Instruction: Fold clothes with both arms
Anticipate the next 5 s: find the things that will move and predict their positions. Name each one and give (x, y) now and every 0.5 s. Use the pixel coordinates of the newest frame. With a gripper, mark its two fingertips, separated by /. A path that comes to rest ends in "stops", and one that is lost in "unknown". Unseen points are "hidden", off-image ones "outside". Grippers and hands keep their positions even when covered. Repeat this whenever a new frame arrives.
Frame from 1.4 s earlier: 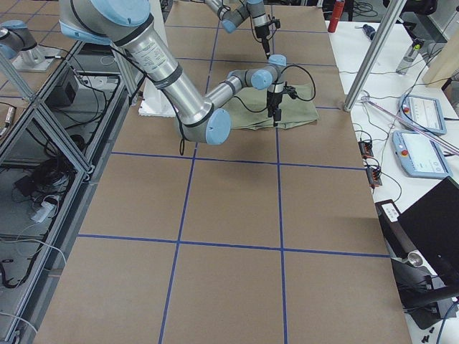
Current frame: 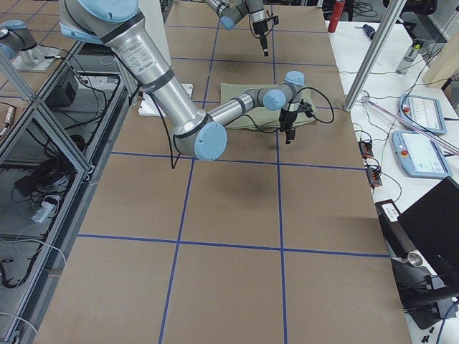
robot's left gripper: (266, 53)/(266, 55) (266, 50)/(266, 51) (266, 48)/(266, 49) (266, 48)/(266, 49) (266, 48)/(266, 49) (266, 48)/(266, 49) (266, 48)/(266, 49) (266, 48)/(266, 49) (264, 49)/(265, 50) (249, 60)/(252, 61) (227, 76)/(232, 79)
robot's right gripper: (284, 128)/(289, 139) (286, 113)/(292, 124) (283, 116)/(290, 126) (280, 118)/(286, 128) (281, 119)/(287, 129) (284, 123)/(290, 134) (287, 128)/(293, 138) (290, 122)/(296, 133) (288, 112)/(294, 123) (277, 109)/(282, 122) (263, 106)/(268, 120)

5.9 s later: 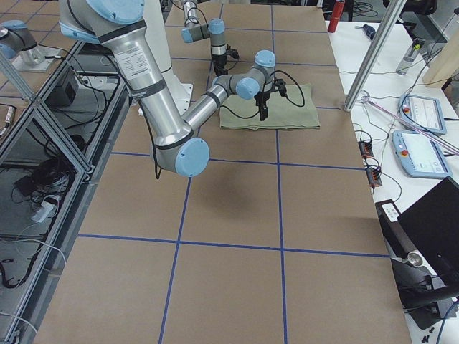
robot's right gripper: (258, 107)/(262, 120) (258, 108)/(262, 121) (258, 108)/(262, 121) (258, 108)/(262, 121) (258, 108)/(262, 121) (259, 107)/(262, 121) (251, 102)/(251, 116) (235, 104)/(231, 116) (227, 108)/(218, 119) (225, 111)/(215, 121) (225, 114)/(215, 124)

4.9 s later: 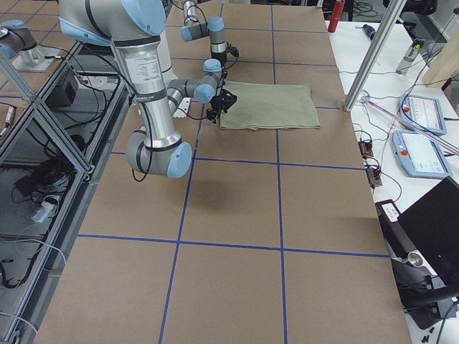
robot's right gripper: (225, 113)/(215, 123) (225, 116)/(215, 125) (225, 115)/(216, 124) (222, 119)/(220, 121) (222, 117)/(221, 117) (222, 113)/(222, 114) (225, 112)/(220, 117) (228, 110)/(218, 119) (229, 111)/(219, 120) (228, 112)/(219, 120) (225, 115)/(222, 118)

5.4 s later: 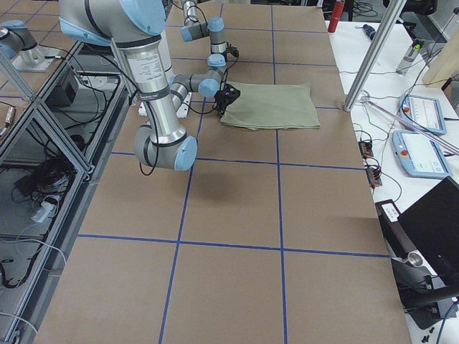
olive green shirt: (268, 106) (259, 104) (251, 103) (251, 102) (254, 102) (257, 103) (260, 103) (263, 104) stops
robot's left gripper: (223, 85)/(223, 86) (222, 83)/(222, 83) (207, 76)/(207, 76) (202, 71)/(202, 71) (226, 70)/(226, 70) (250, 71)/(250, 72) (261, 73)/(261, 73) (269, 76)/(269, 76) (277, 76)/(281, 78) (283, 66)/(291, 70) (283, 59)/(288, 64)
robot's right gripper: (224, 114)/(223, 114) (222, 109)/(222, 109) (208, 102)/(208, 102) (204, 98)/(204, 98) (228, 97)/(227, 98) (253, 98)/(252, 98) (271, 99)/(270, 100) (279, 104)/(278, 104) (285, 104)/(280, 109) (292, 101)/(282, 112) (283, 101)/(275, 113)

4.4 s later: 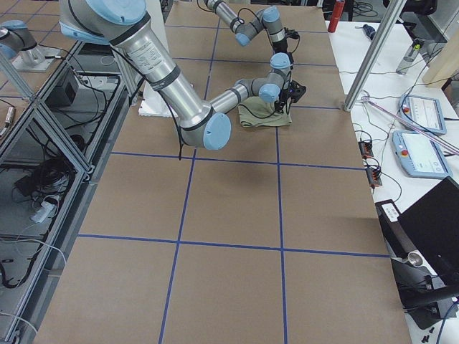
robot's left gripper: (283, 67)/(290, 71) (283, 60)/(289, 65) (283, 57)/(288, 61) (283, 57)/(288, 61) (283, 57)/(288, 61) (283, 57)/(288, 61) (283, 57)/(288, 61) (283, 56)/(288, 60) (283, 56)/(288, 60) (282, 56)/(288, 60) (280, 44)/(284, 48)
robot's right gripper: (292, 101)/(282, 113) (284, 101)/(276, 113) (279, 107)/(273, 116) (286, 109)/(280, 117) (286, 108)/(280, 116) (281, 111)/(278, 116) (281, 114)/(281, 114) (283, 115)/(282, 115) (287, 116)/(287, 117) (292, 110)/(285, 119) (296, 118)/(290, 130)

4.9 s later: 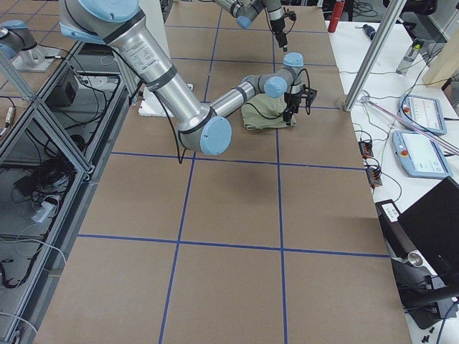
robot's left gripper: (281, 49)/(285, 54) (278, 23)/(278, 29) (272, 0)/(268, 6) outside/(257, 0) outside outside outside stops
robot's right gripper: (295, 113)/(288, 124) (290, 137)/(289, 152) (275, 177)/(277, 198) (252, 210)/(258, 233) (253, 214)/(258, 237) (252, 216)/(257, 240) (252, 215)/(255, 239) (251, 216)/(254, 240) (249, 220)/(251, 245) (247, 214)/(246, 239) (246, 214)/(245, 239)

